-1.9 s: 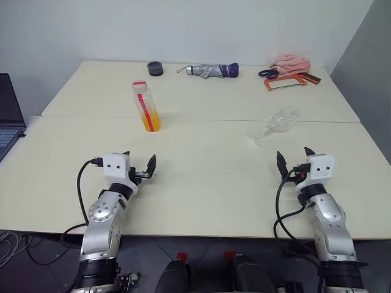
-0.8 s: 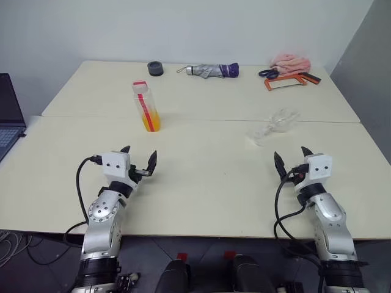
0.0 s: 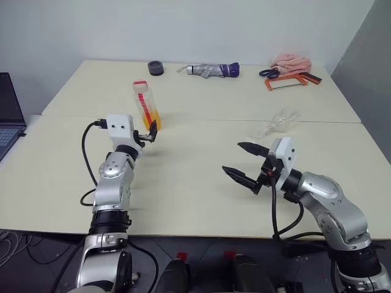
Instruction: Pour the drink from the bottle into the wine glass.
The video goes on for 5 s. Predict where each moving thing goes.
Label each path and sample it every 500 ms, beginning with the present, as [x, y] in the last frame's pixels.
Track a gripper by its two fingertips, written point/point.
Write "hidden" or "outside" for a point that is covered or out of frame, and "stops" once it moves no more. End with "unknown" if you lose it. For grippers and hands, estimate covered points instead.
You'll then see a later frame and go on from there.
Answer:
clear bottle with orange drink: [147, 109] [147, 109] [147, 109] [147, 109] [148, 112] [150, 116] [150, 123] [150, 126] stops
white bottle cap with red stripe: [140, 87] [140, 87] [140, 87] [140, 87] [141, 90] [143, 94] [142, 100] [143, 104] stops
left gripper: [127, 118]/[155, 120] [128, 110]/[156, 113] [128, 101]/[155, 103] [129, 95]/[157, 97] [132, 98]/[157, 100] [136, 103]/[156, 104] [135, 109]/[154, 111] [133, 118]/[160, 121] [134, 113]/[163, 116] [136, 110]/[166, 113] [138, 110]/[158, 112]
right gripper: [222, 167]/[238, 143] [217, 163]/[233, 139] [205, 158]/[220, 132] [203, 159]/[218, 133] [205, 160]/[220, 134] [208, 161]/[224, 135] [210, 161]/[226, 135] [208, 161]/[224, 135] stops

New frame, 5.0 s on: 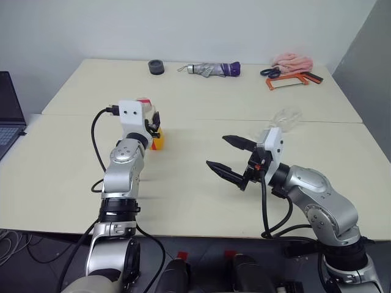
clear bottle with orange drink: [150, 126] [156, 126] [184, 132] [222, 151] [232, 157] [232, 157] [230, 165] [229, 156] [232, 154] [230, 155] [229, 156]
white bottle cap with red stripe: [143, 105] [150, 105] [178, 111] [221, 129] [233, 137] [235, 139] [235, 150] [232, 139] [237, 136] [235, 138] [232, 140]
left gripper: [138, 110]/[158, 112] [145, 108]/[164, 112] [178, 113]/[195, 120] [231, 135]/[236, 148] [243, 143]/[245, 158] [244, 145]/[246, 160] [246, 153]/[246, 169] [243, 143]/[244, 158] [246, 142]/[248, 156] [244, 143]/[246, 158] [243, 145]/[244, 159]
right gripper: [206, 161]/[222, 137] [205, 162]/[222, 137] [218, 163]/[234, 140] [223, 151]/[243, 126] [219, 145]/[241, 121] [220, 141]/[235, 124] [224, 157]/[226, 139] [224, 153]/[245, 127] [221, 136]/[248, 119] [221, 146]/[244, 127] [222, 156]/[241, 135]

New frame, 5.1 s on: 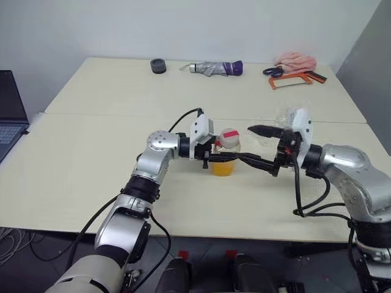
clear bottle with orange drink: [225, 154] [233, 154] [233, 155] [230, 159] stops
white bottle cap with red stripe: [230, 137] [239, 136] [239, 138] [235, 142] [236, 137] [241, 136] stops
left gripper: [239, 142]/[241, 156] [247, 141]/[250, 154] [248, 142]/[250, 156] [245, 147]/[246, 162] [244, 147]/[245, 162] [244, 145]/[246, 161] [244, 145]/[245, 159] [243, 145]/[245, 159] [243, 146]/[244, 161] stops
right gripper: [229, 154]/[247, 128] [218, 141]/[244, 122] [221, 138]/[240, 122] [221, 146]/[227, 130] [227, 143]/[244, 121] [218, 147]/[238, 123] [222, 149]/[243, 126] [233, 138]/[254, 126] [227, 137]/[242, 130] [226, 137]/[238, 132] [230, 134]/[239, 132]

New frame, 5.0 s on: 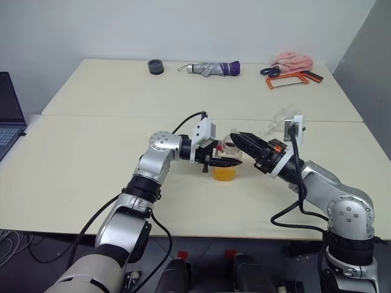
clear bottle with orange drink: [227, 158] [228, 159] [225, 159] [226, 162] [218, 150] [164, 124] [142, 118] stops
white bottle cap with red stripe: [239, 136] [250, 134] [273, 167] [288, 187] hidden hidden hidden hidden hidden [292, 194] [290, 194]
left gripper: [241, 148]/[243, 162] [241, 148]/[243, 162] [238, 147]/[240, 162] [239, 150]/[241, 165] [229, 136]/[233, 150] [158, 109]/[175, 114] [129, 110]/[155, 114] [129, 121]/[157, 125] [131, 137]/[158, 139] [180, 154]/[197, 170] [198, 153]/[207, 176]
right gripper: [230, 134]/[239, 132] [245, 129]/[251, 125] [264, 162]/[268, 158] [282, 183]/[288, 177] [260, 185]/[274, 163] [204, 161]/[220, 136] [181, 157]/[195, 131] [184, 164]/[199, 139] [200, 169]/[216, 146] [257, 144]/[255, 138] [266, 132]/[265, 127]

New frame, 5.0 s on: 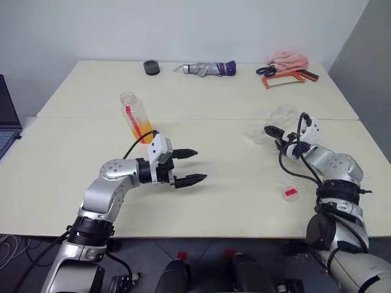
clear wine glass: [273, 124] [271, 123] [268, 115] [270, 112] [262, 125] [261, 133] [218, 122] [209, 129] [210, 131] [210, 131] [214, 130]
left gripper: [198, 153]/[207, 176] [199, 154]/[208, 178] [201, 156]/[210, 179] [199, 156]/[208, 179] [196, 157]/[206, 179] [191, 154]/[202, 176] [169, 139]/[186, 156] [160, 130]/[180, 146] [162, 129]/[182, 146] [159, 137]/[180, 152] [131, 139]/[159, 143]
right gripper: [266, 132]/[265, 127] [265, 126]/[261, 117] [253, 125]/[258, 122] [257, 127]/[261, 125] [253, 138]/[258, 137] [250, 144]/[255, 143] [211, 134]/[216, 132] [202, 142]/[206, 140] [194, 150]/[216, 140] [214, 166]/[232, 150] [213, 185]/[226, 160]

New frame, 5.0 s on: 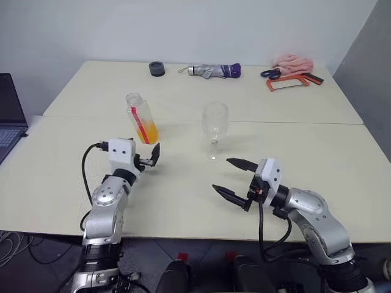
clear bottle with orange drink: [140, 118] [140, 118] [140, 118] [140, 118] [155, 116] [178, 108] [182, 96] [186, 84] [185, 81] [185, 77] [185, 76]
left gripper: [131, 139]/[159, 143] [126, 132]/[153, 136] [123, 126]/[150, 130] [126, 120]/[153, 123] [144, 113]/[163, 118] [170, 105]/[185, 110] [177, 99]/[185, 91] [183, 93]/[186, 74] [181, 88]/[186, 69] [180, 84]/[186, 64] [180, 82]/[186, 62]
right gripper: [213, 185]/[226, 160] [211, 186]/[225, 161] [207, 186]/[221, 159] [206, 188]/[220, 161] [210, 175]/[227, 149] [216, 151]/[237, 127] [215, 144]/[238, 123] [215, 139]/[240, 120] [216, 140]/[241, 121] stops

